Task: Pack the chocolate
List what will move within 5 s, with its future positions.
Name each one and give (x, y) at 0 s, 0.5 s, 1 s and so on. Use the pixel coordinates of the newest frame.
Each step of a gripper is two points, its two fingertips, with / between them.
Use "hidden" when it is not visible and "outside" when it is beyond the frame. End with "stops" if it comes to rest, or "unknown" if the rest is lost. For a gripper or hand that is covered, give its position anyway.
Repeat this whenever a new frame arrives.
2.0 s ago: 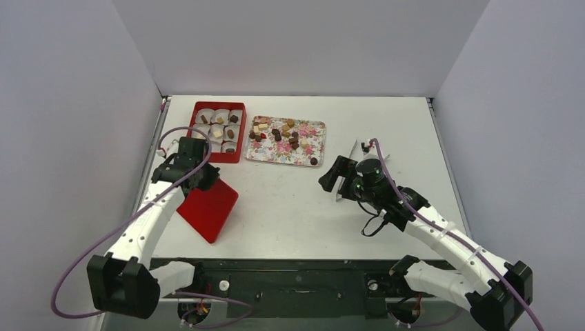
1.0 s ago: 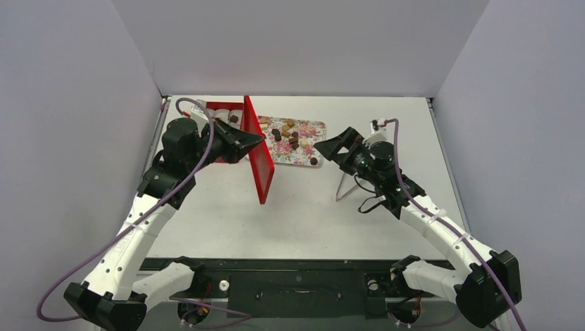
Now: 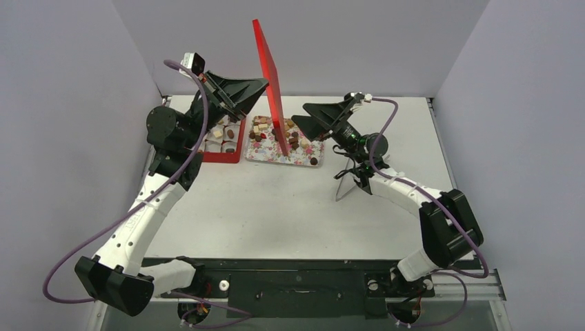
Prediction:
red square lid: (271, 88) (273, 82) (280, 86) (287, 90) (292, 95) (310, 113) (315, 135) (312, 138) (311, 137) (308, 140) (295, 150)
red box of chocolates: (216, 133) (216, 133) (216, 133) (216, 133) (216, 133) (216, 133) (216, 133) (216, 133) (215, 134) (215, 146) (222, 169)
robot's left gripper: (267, 80)/(267, 80) (264, 77)/(264, 77) (259, 85)/(259, 85) (253, 93)/(253, 93) (245, 107)/(245, 94) (187, 116)/(203, 105) (170, 131)/(183, 127) (176, 144)/(184, 141) (182, 150)/(185, 149) (184, 168)/(185, 168) (194, 205)/(195, 205)
robot's right gripper: (306, 105)/(294, 116) (300, 108)/(284, 120) (306, 106)/(292, 114) (311, 109)/(305, 112) (313, 112)/(312, 112) (322, 122)/(322, 123) (324, 142)/(324, 143) (321, 145)/(321, 145) (320, 144)/(320, 144) (319, 145)/(320, 146) (313, 150)/(313, 150)

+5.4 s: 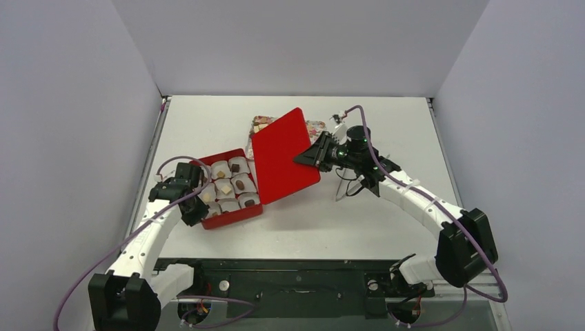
red square lid: (284, 157) (255, 167) (225, 177) (217, 181) (217, 180) (217, 184) (219, 184) (223, 184) (227, 187) stops
robot's left gripper: (199, 220)/(201, 218) (178, 207)/(190, 194) (163, 188)/(179, 164) (170, 200)/(182, 180) (169, 205)/(169, 204) (182, 209)/(182, 209) (192, 206)/(192, 206) (192, 198)/(192, 198) (194, 196)/(194, 196) (194, 193)/(194, 193) (185, 188)/(185, 188)
robot's right gripper: (294, 160)/(295, 160) (275, 155)/(275, 156) (231, 173)/(231, 174) (225, 178)/(225, 178) (225, 180)/(226, 180) (227, 184)/(227, 185) (231, 187)/(231, 187) (234, 184)/(240, 188) (243, 174)/(252, 181) (256, 171)/(267, 177) (265, 175)/(277, 179)

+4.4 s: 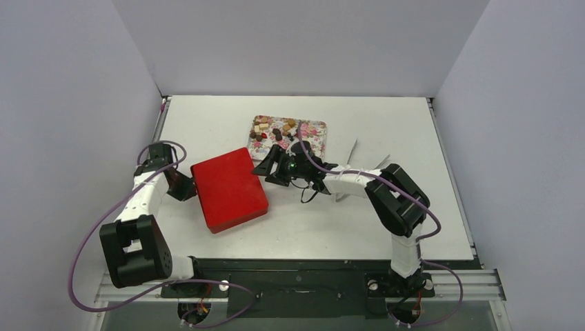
robot's left gripper: (195, 194)/(195, 194) (186, 187)/(186, 187) (178, 190)/(179, 189) (178, 169)/(183, 161) (185, 165)/(188, 159) (190, 165)/(192, 160) (193, 164)/(194, 161) (190, 158)/(193, 154) (170, 168)/(179, 151) (190, 202)/(202, 185) (202, 210)/(211, 197)
robot's right gripper: (254, 171)/(265, 178) (264, 173)/(277, 177) (276, 192)/(286, 193) (290, 202)/(294, 202) (274, 210)/(279, 208) (270, 210)/(273, 207) (266, 209)/(270, 206) (277, 220)/(286, 215) (252, 172)/(269, 168) (241, 166)/(258, 165) (236, 165)/(252, 165)

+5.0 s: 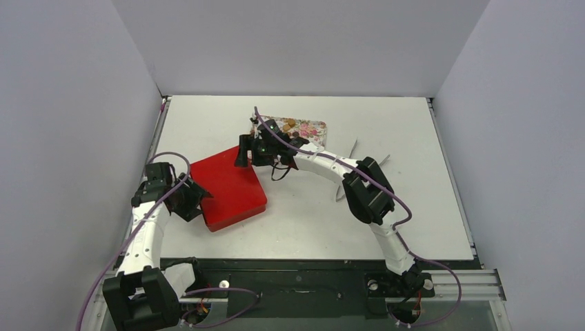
robot's left gripper: (203, 210)/(211, 197) (203, 210)/(211, 199) (205, 208)/(213, 197) (203, 205)/(213, 193) (201, 200)/(211, 188) (201, 197)/(211, 184) (202, 192)/(211, 181) (202, 189)/(209, 180) (198, 189)/(206, 180) (196, 189)/(204, 180) (192, 188)/(200, 180)

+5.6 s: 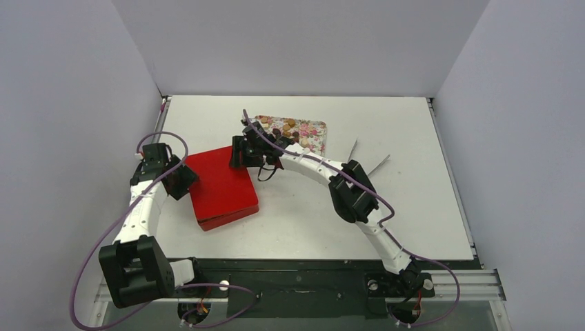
robot's left gripper: (189, 189)/(197, 180) (188, 191)/(196, 181) (183, 192)/(193, 181) (169, 202)/(173, 194) (186, 207)/(187, 204) (193, 203)/(194, 201) (193, 205)/(194, 203) (191, 208)/(191, 208) (192, 209)/(193, 206) (179, 188)/(182, 178) (184, 164)/(187, 155)

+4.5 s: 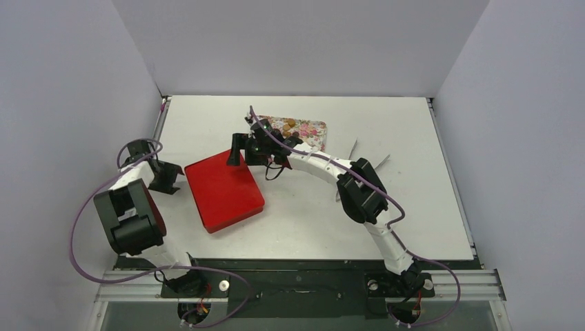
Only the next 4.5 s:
red square lid: (224, 189) (224, 189) (236, 195) (241, 200) (242, 201) (241, 201) (242, 202) (242, 203) (241, 200) (236, 193)
red box of chocolates: (224, 191) (224, 191) (236, 197) (241, 202) stops
robot's left gripper: (179, 187)/(182, 177) (186, 163)/(189, 154) (209, 169)/(210, 165) (215, 171)/(220, 162) (195, 198)/(208, 176) (209, 212)/(221, 190) (209, 208)/(223, 187) (210, 206)/(223, 189) (210, 205)/(223, 188) (201, 189)/(214, 171)
robot's right gripper: (229, 163)/(246, 163) (230, 164)/(247, 165) (248, 179)/(265, 180) (263, 185)/(279, 186) (253, 181)/(268, 181) (249, 187)/(264, 188) (254, 188)/(268, 191) (252, 184)/(261, 188) (253, 186)/(253, 187) (246, 178)/(246, 178)

